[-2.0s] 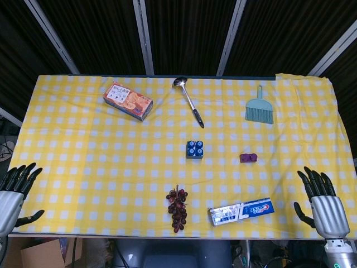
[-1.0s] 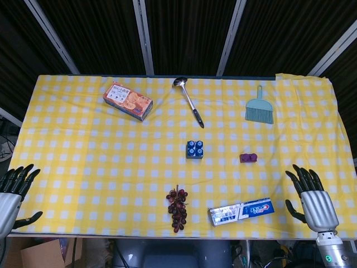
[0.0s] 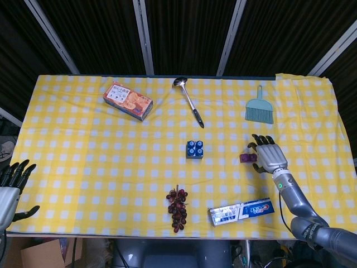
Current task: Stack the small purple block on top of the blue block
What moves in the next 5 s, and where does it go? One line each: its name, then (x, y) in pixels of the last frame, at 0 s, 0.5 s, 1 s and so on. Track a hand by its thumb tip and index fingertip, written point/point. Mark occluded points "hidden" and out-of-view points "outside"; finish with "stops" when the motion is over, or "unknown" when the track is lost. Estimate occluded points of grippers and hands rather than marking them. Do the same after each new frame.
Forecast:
small purple block: (248, 158) (248, 158) (248, 159) (248, 160) (249, 159) (248, 159) (238, 157) (212, 158) (194, 155) (192, 150) (195, 151)
left hand: (39, 207)/(36, 165) (39, 206)/(37, 164) (40, 206)/(37, 164) (41, 206)/(39, 165) (42, 206)/(40, 165) (42, 207)/(41, 165) (45, 208)/(43, 166) (44, 206)/(42, 164) (41, 205)/(38, 163) stops
right hand: (253, 164)/(248, 147) (250, 165)/(246, 152) (250, 164)/(247, 155) (249, 163)/(247, 155) (250, 162)/(248, 155) (249, 162)/(247, 155) (239, 161)/(237, 153) (213, 162)/(210, 153) (196, 159)/(193, 150) (193, 156)/(190, 146) (198, 156)/(194, 146)

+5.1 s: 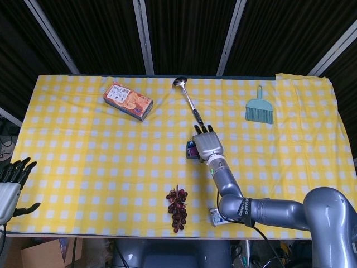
right hand: (199, 156)/(195, 146) (200, 157)/(196, 147) (200, 158)/(196, 147) (200, 158)/(196, 147) (200, 159)/(196, 147) (200, 160)/(195, 147) (199, 161)/(194, 147) (201, 158)/(194, 139) (205, 159)/(199, 142) (208, 160)/(202, 146) (209, 162)/(203, 146)

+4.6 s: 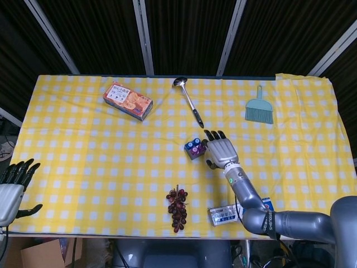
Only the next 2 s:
right hand: (208, 160)/(202, 146) (209, 163)/(203, 146) (231, 175)/(227, 151) (272, 197)/(273, 165) (292, 208)/(295, 176)

